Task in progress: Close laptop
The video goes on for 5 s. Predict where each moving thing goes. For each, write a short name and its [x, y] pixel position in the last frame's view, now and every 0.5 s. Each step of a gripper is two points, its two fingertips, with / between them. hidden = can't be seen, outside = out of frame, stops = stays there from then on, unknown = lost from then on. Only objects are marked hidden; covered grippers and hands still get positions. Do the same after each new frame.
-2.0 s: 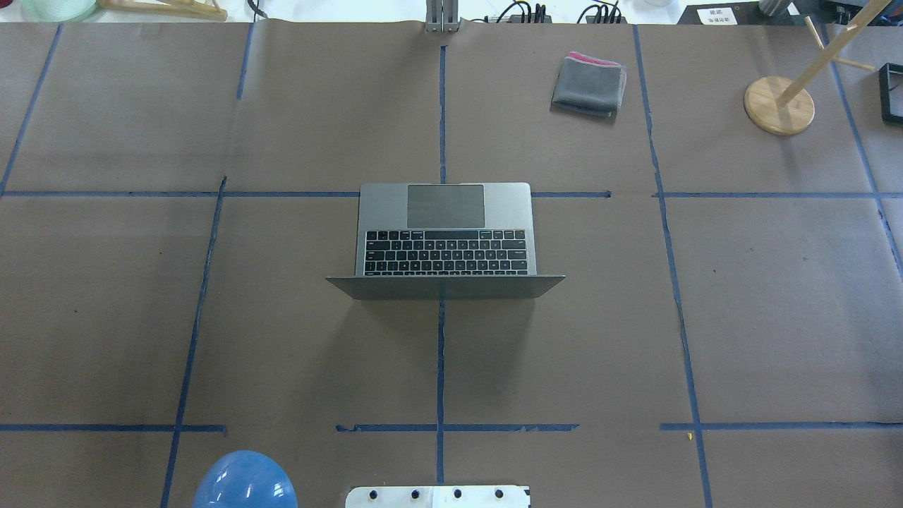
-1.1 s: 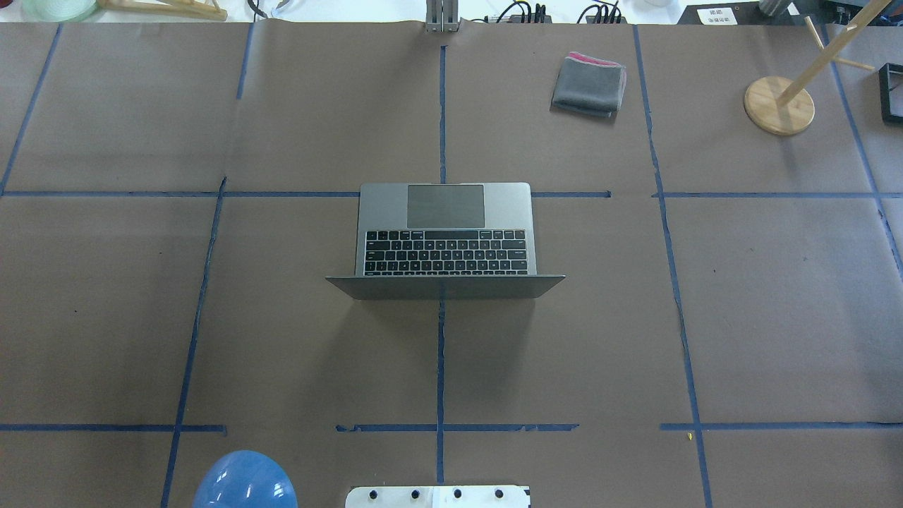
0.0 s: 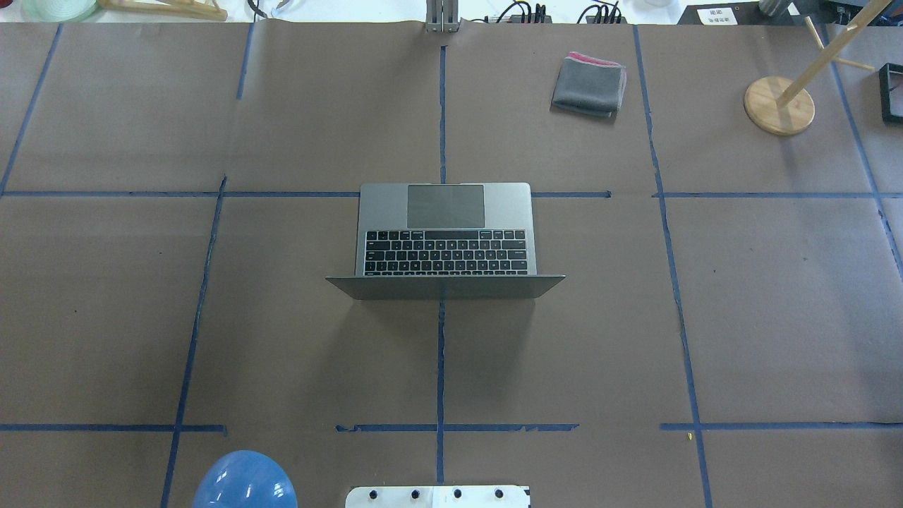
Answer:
robot's left gripper: outside outside [94, 204]/[164, 184] [249, 281]/[297, 266] [328, 347]/[329, 347] [368, 372]/[369, 372] [388, 365]/[389, 365] [389, 318]/[390, 318] [393, 257]/[394, 257] [393, 226]/[393, 225] [395, 215]/[396, 215]
robot's right gripper: outside outside outside [782, 225]/[818, 236] [629, 295]/[631, 295] [548, 345]/[548, 345] [526, 340]/[526, 340] [515, 309]/[515, 309] [499, 253]/[499, 253] [495, 207]/[495, 207] [491, 197]/[491, 197]

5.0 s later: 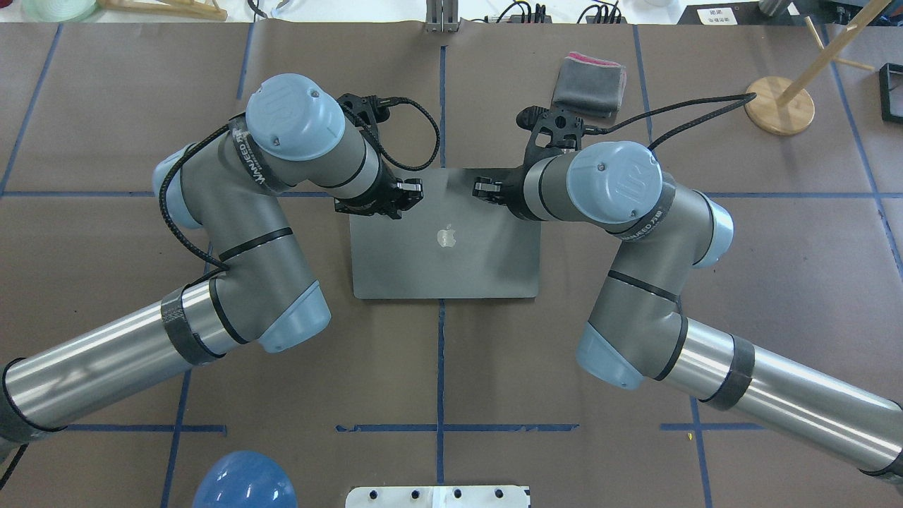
robot's left gripper: [395, 214]/[396, 214] [397, 204]/[398, 204] [397, 202]/[398, 202] [392, 204]/[393, 203] [382, 182]/[395, 179] [266, 170]/[319, 164] [64, 161]/[127, 168] outside outside stops
robot's right gripper: [490, 197]/[490, 197] [487, 201]/[487, 201] [487, 189]/[487, 189] [489, 166]/[491, 166] [504, 135]/[535, 146] [632, 144]/[690, 147] [822, 178]/[883, 160] outside outside outside outside

